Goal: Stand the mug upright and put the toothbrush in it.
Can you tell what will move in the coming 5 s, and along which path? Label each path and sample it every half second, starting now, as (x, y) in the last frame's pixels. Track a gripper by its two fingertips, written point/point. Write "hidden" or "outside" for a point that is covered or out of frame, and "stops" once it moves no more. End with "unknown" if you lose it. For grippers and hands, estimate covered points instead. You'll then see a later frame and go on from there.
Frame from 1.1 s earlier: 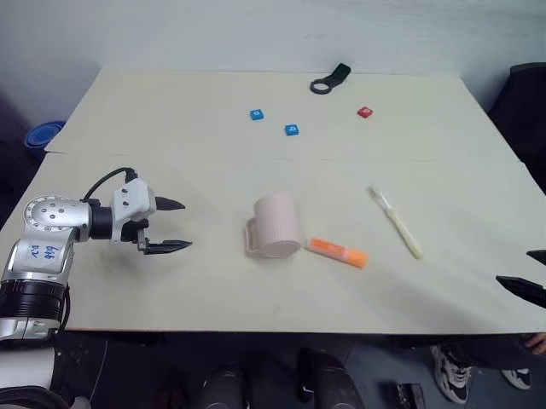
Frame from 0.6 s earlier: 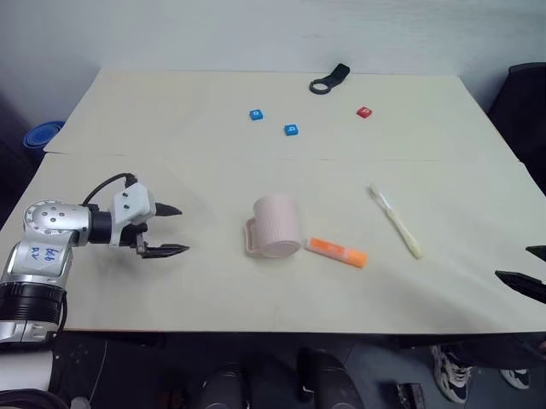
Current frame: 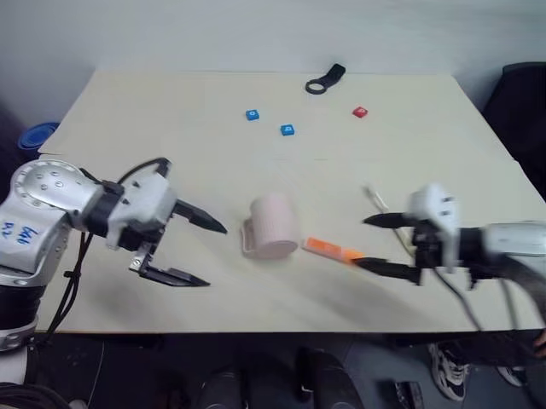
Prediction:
pink mug: (272, 227) (276, 227) (278, 227) (281, 227) (270, 226) (276, 226) (287, 225) (301, 224) (293, 224) (295, 213) (304, 198)
orange highlighter: (334, 251) (337, 251) (363, 240) (476, 208) (503, 251) (511, 256) (523, 264) hidden hidden hidden hidden
cream toothbrush: (392, 222) (398, 224) (400, 225) (405, 227) (392, 220) (398, 223) (408, 228) (412, 230) (415, 231) (409, 228) (408, 228)
left gripper: (227, 233)/(211, 285) (236, 235)/(218, 285) (251, 224)/(234, 275) (289, 197)/(275, 249) (293, 179)/(288, 227) (271, 192)/(273, 218) (270, 220)/(267, 225) (281, 225)/(279, 232) (272, 220)/(271, 226) (278, 197)/(275, 219) (268, 173)/(276, 209)
right gripper: (362, 222)/(351, 261) (334, 236)/(324, 259) (355, 230)/(347, 242) (468, 192)/(458, 199) (495, 224)/(476, 231) (450, 208)/(421, 238) (384, 210)/(369, 261) (386, 206)/(365, 253) (387, 205)/(363, 251) (397, 204)/(370, 245) (409, 207)/(378, 238)

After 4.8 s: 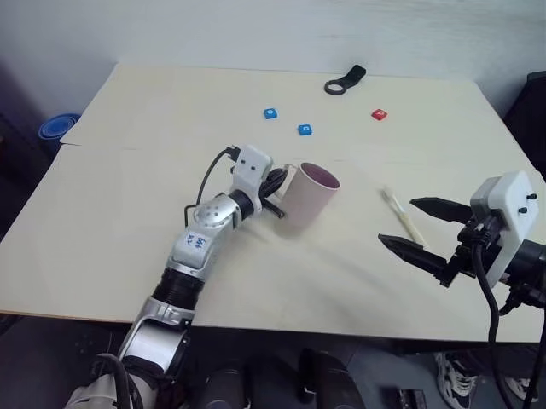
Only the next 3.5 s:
pink mug: (307, 194) (300, 204) (293, 208) (289, 209) stops
orange highlighter: hidden (521, 262) hidden hidden hidden (505, 251) hidden (511, 256)
cream toothbrush: (409, 228) (407, 228) (403, 224) (397, 221) (343, 173) (283, 151) (280, 171) (278, 179)
left gripper: (288, 170)/(284, 216) (239, 178)/(264, 200) (219, 203)/(222, 247) (217, 200)/(213, 252) (212, 181)/(214, 230) (202, 167)/(209, 213) (203, 158)/(211, 204) (196, 154)/(205, 199)
right gripper: (409, 201)/(378, 235) (408, 215)/(377, 241) (392, 209)/(373, 219) (385, 207)/(375, 212) (335, 158)/(328, 162) (286, 130)/(276, 138) (317, 145)/(301, 177) (382, 191)/(375, 233)

